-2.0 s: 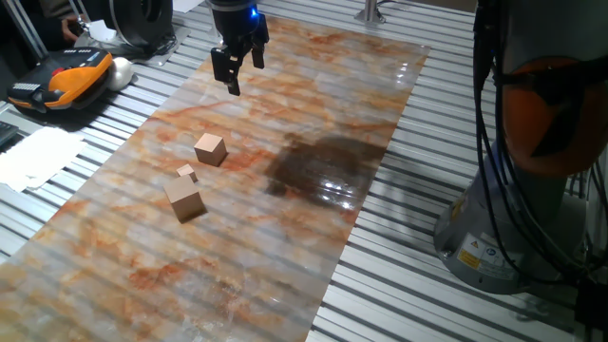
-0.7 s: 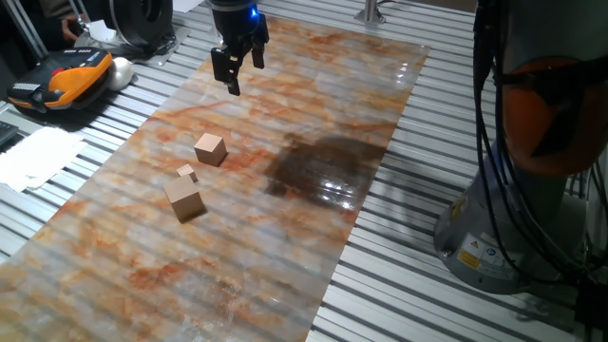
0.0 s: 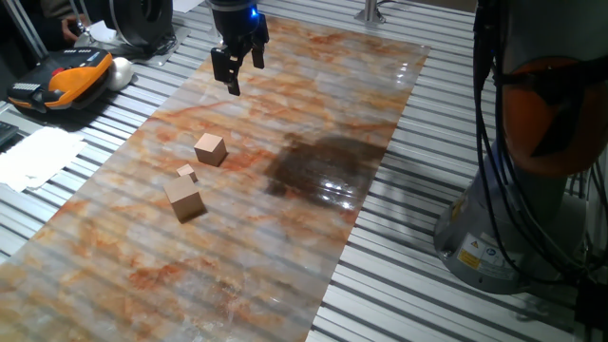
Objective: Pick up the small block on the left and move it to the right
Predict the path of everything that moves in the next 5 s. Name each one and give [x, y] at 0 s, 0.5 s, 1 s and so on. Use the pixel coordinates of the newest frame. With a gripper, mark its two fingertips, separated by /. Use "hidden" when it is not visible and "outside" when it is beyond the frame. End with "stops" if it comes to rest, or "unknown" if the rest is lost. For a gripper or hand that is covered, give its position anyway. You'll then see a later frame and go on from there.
gripper: [235, 92]/[258, 68] [236, 92]/[257, 70] [242, 90]/[252, 79] [242, 86]/[243, 85] [229, 87]/[229, 87] [203, 102]/[211, 96] [189, 123]/[205, 107] [184, 131]/[206, 105] [189, 142]/[210, 116] [191, 147]/[211, 122] [193, 153]/[214, 128]

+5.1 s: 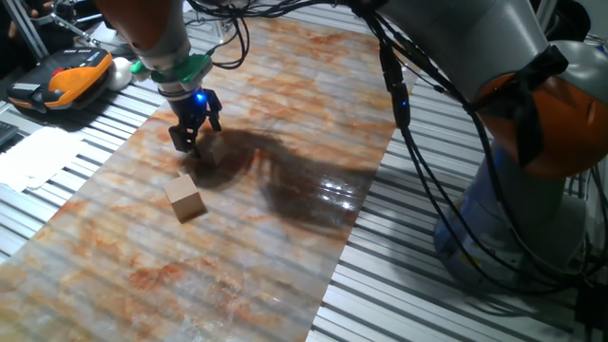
medium wooden cube: [211, 150] [212, 150] [211, 146] [205, 137] [199, 132] [199, 130] [200, 130] [200, 129] [200, 130] [199, 130] [179, 127]
gripper: [195, 154]/[215, 129] [199, 157]/[216, 136] [202, 152]/[212, 138] [195, 140]/[207, 128] [184, 130]/[201, 120] [187, 131]/[204, 121] [189, 132]/[205, 121] [188, 131]/[206, 120] [188, 132]/[205, 120] [188, 131]/[206, 121] [170, 128]/[191, 119]

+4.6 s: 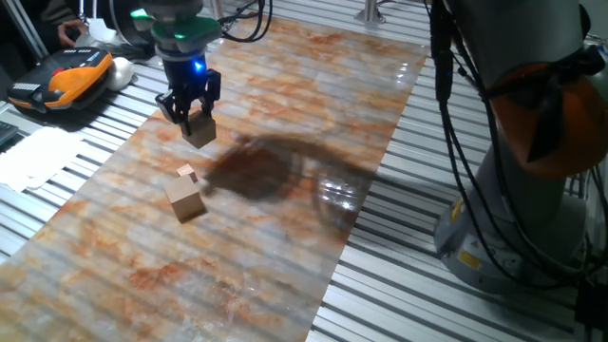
medium wooden cube: [199, 130] [174, 126] [159, 146] [147, 171] [136, 198] [132, 216] [141, 217] [148, 220] [150, 223] [153, 226] [154, 227]
gripper: [188, 131]/[206, 121] [159, 126]/[181, 117] [142, 146]/[167, 140] [127, 168]/[154, 164] [121, 201]/[148, 194] [115, 219]/[141, 206] [128, 221]/[151, 206] [138, 226]/[160, 211] [138, 227]/[160, 212] [137, 227]/[160, 212] [132, 229]/[164, 209]

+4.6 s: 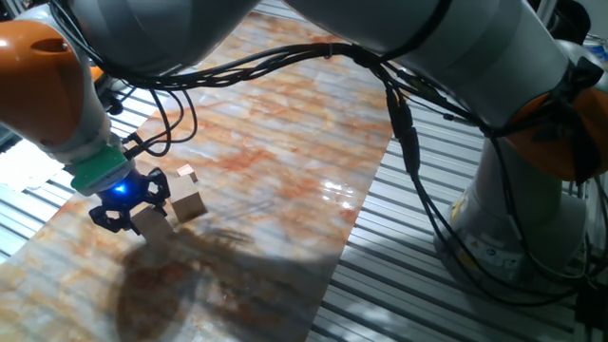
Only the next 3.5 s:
gripper: [138, 227]/[160, 212] [132, 229]/[164, 208] [134, 206]/[166, 188] [151, 165]/[164, 156] [172, 127]/[173, 127] [193, 119]/[193, 119] [207, 120]/[207, 120] [216, 122]/[216, 122]

